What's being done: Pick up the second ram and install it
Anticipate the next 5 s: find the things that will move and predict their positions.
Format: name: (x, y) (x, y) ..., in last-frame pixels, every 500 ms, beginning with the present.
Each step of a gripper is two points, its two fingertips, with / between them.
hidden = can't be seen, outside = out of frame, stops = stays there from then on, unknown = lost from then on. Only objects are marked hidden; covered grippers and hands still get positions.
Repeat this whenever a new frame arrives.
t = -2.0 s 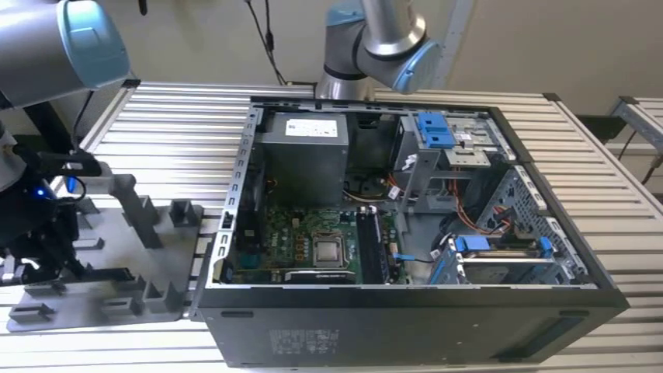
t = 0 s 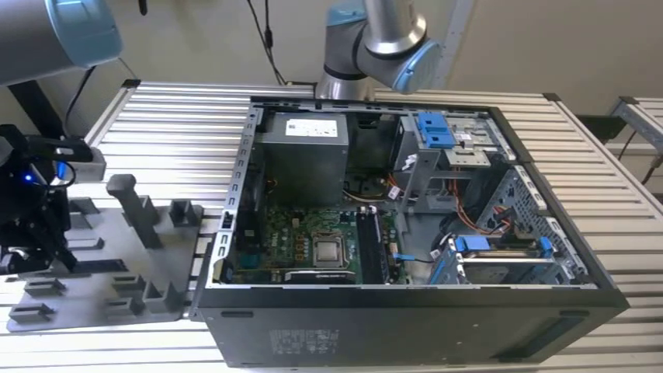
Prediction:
blue RAM stick: (70, 267) (68, 264) (64, 261) (60, 257) (56, 253) (52, 249) (48, 246) (44, 243) (41, 240) (37, 237) (34, 234)
gripper: (64, 273)/(63, 276) (61, 270)/(60, 273) (58, 266)/(56, 269) (54, 262)/(52, 265) (50, 258)/(48, 261) (46, 254)/(44, 257) (42, 250)/(40, 253) (39, 248)/(37, 251) (35, 244)/(33, 247) (32, 241)/(30, 244) (29, 238)/(27, 241)

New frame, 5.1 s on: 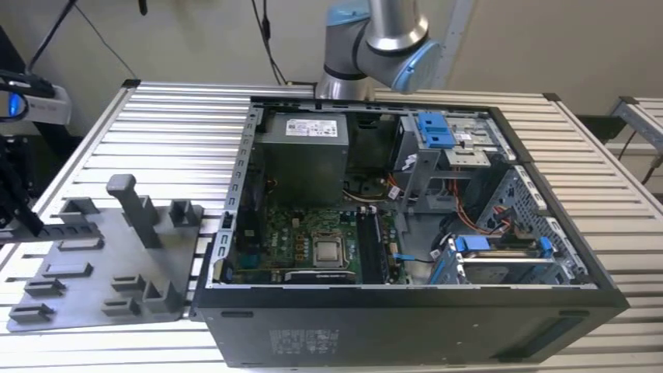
blue RAM stick: (33, 233) (30, 230) (27, 227) (24, 224) (21, 221) (18, 219) (16, 216) (12, 214) (7, 209) (3, 203) (1, 196)
gripper: (28, 237)/(27, 241) (25, 234)/(23, 237) (22, 231)/(20, 234) (19, 228)/(17, 231) (17, 226)/(15, 229) (16, 225)/(13, 228) (13, 222)/(10, 225) (9, 218)/(7, 221) (3, 212)/(1, 216) outside outside

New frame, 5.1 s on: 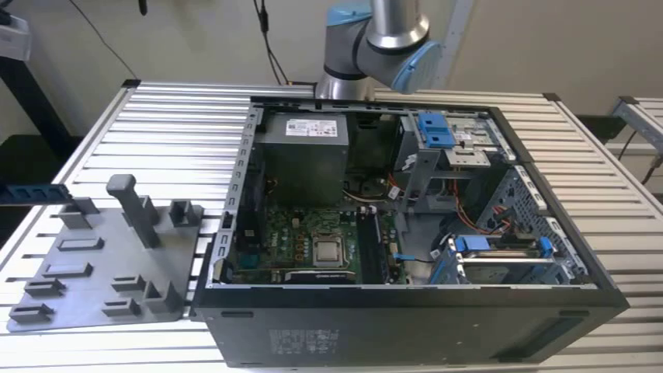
blue RAM stick: (0, 195) (0, 189) (0, 183) (0, 176) (0, 170) (0, 163) (0, 157) stops

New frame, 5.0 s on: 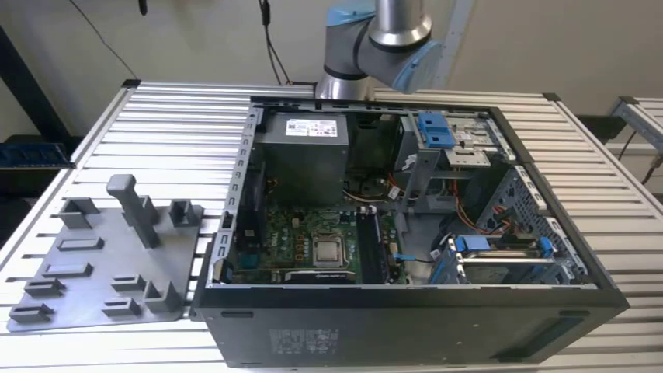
blue RAM stick: (0, 155) (2, 155) (14, 155) (30, 155) (48, 156) (65, 156) (80, 156) (88, 156) (99, 155) (112, 155) (127, 155)
gripper: outside outside (12, 160)/(9, 163) (29, 160)/(27, 163) (48, 159)/(45, 163) (66, 159)/(64, 162) (78, 159)/(76, 162) (85, 159)/(83, 162) (95, 158)/(93, 161) (109, 158)/(108, 161) (125, 158)/(123, 161)

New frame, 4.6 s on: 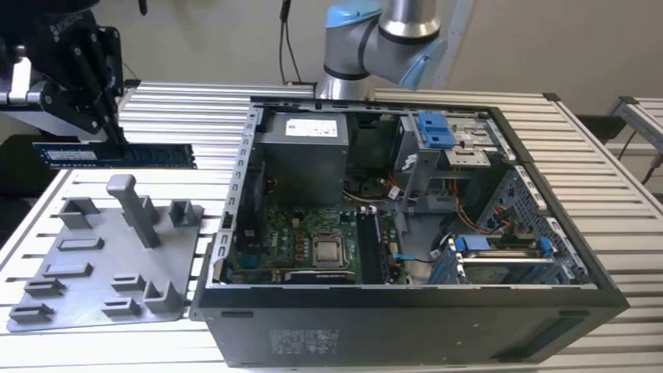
blue RAM stick: (115, 155) (130, 156) (145, 156) (162, 156) (181, 156) (200, 156) (219, 156) (240, 156) (261, 156) (282, 156) (303, 156)
gripper: (113, 158)/(111, 161) (128, 158)/(127, 161) (142, 158)/(141, 161) (157, 157)/(156, 160) (177, 157)/(176, 160) (198, 157)/(197, 160) (218, 157)/(218, 160) (239, 156)/(238, 159) (260, 156)/(260, 159) (281, 156)/(281, 159) (302, 156)/(302, 159)

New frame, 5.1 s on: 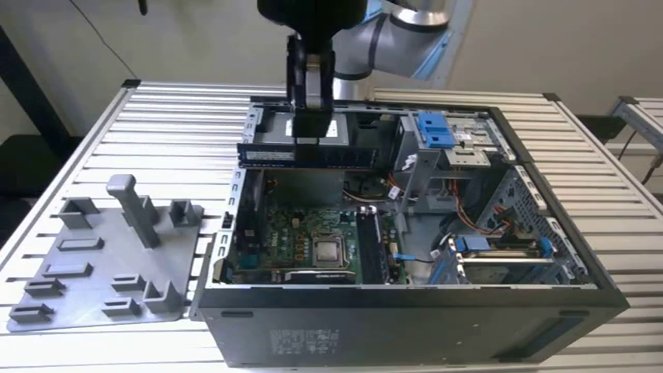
blue RAM stick: (308, 156) (327, 156) (346, 156) (365, 156) (384, 156) (403, 156) (418, 156) (427, 157) (428, 157) (426, 155) (424, 152)
gripper: (306, 156)/(306, 159) (326, 155)/(326, 158) (345, 155)/(346, 158) (364, 155)/(365, 158) (383, 155)/(384, 157) (401, 155)/(402, 157) (417, 154)/(418, 157) (424, 154)/(425, 157) (424, 155)/(426, 158) (421, 150)/(422, 153) (420, 148)/(421, 150)

